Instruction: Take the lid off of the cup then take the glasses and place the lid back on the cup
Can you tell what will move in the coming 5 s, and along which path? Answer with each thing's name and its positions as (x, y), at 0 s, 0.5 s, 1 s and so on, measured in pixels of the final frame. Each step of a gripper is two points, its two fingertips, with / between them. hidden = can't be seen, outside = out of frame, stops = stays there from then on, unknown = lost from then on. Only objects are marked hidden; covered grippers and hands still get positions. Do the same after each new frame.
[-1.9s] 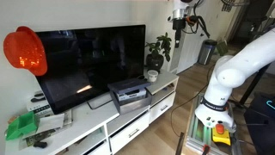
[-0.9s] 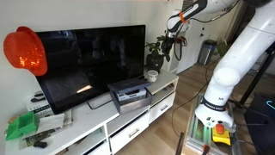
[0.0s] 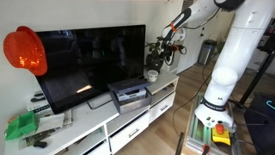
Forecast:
round plastic lid: (153, 73) (153, 73) (153, 73) (153, 73) (153, 73) (152, 73) (152, 72) (152, 72) (157, 71) (165, 70) (173, 68)
gripper: (167, 60)/(161, 62) (165, 67)/(158, 68) (165, 69)/(158, 70) (162, 70)/(157, 71) (161, 72)/(156, 72) (158, 73)/(157, 72) (158, 72)/(158, 72) (158, 71)/(157, 71) (158, 68)/(158, 68) (166, 64)/(165, 64) (179, 67)/(179, 67)

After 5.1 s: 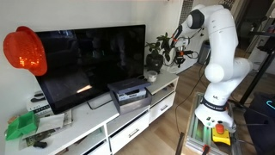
round plastic lid: (172, 69) (168, 76) (165, 79) stops
gripper: (180, 67)/(179, 67) (173, 74)/(173, 74) (170, 77)/(169, 77) (169, 72)/(165, 72) (168, 66)/(161, 67) (165, 67)/(158, 68) (159, 69)/(154, 71) (157, 70)/(152, 72) (157, 71)/(153, 73) (155, 72)/(154, 73) (153, 73)/(152, 75)

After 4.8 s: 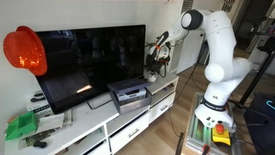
small glasses: (152, 76) (152, 76) (152, 76) (152, 76) (151, 76) (151, 76) (150, 76) (150, 76) (150, 75) (150, 74) (152, 68)
gripper: (154, 73)/(153, 75) (153, 73)/(152, 75) (151, 74)/(150, 76) (149, 74)/(148, 76) (149, 75)/(148, 76) (149, 76)/(148, 76) (149, 75)/(148, 76) (148, 75)/(148, 75) (149, 73)/(149, 74) (149, 70)/(149, 70) (152, 63)/(152, 63)

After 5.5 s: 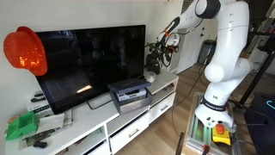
small glasses: (158, 65) (166, 68) (168, 73) (168, 75) (167, 77) stops
gripper: (160, 58)/(160, 59) (167, 64)/(167, 64) (169, 70)/(169, 71) (169, 70)/(169, 70) (167, 71)/(167, 71) (165, 71)/(164, 73) (167, 70)/(164, 73) (171, 73)/(165, 75) (171, 77)/(165, 78) (171, 80)/(166, 80) (170, 82)/(167, 82)

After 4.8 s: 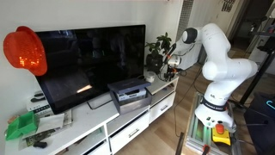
round plastic lid: (165, 80) (165, 80) (165, 80) (165, 80) (164, 79) (163, 75) (163, 69) (158, 71) (154, 72) (151, 72) (151, 73)
gripper: (170, 81)/(167, 81) (169, 82)/(169, 82) (170, 82)/(168, 82) (171, 82)/(169, 82) (168, 80)/(167, 80) (168, 72)/(167, 72) (167, 66)/(167, 66) (161, 69)/(160, 69) (157, 72)/(157, 72) stops

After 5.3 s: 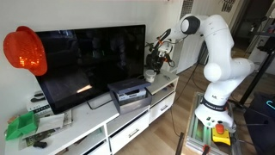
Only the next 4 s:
gripper: (156, 72)/(155, 72) (156, 73)/(156, 73) (156, 72)/(156, 72) (156, 73)/(156, 73) (156, 73)/(155, 73) (158, 70)/(153, 70) (160, 59)/(155, 59) (162, 51)/(157, 51) (163, 51)/(158, 51)

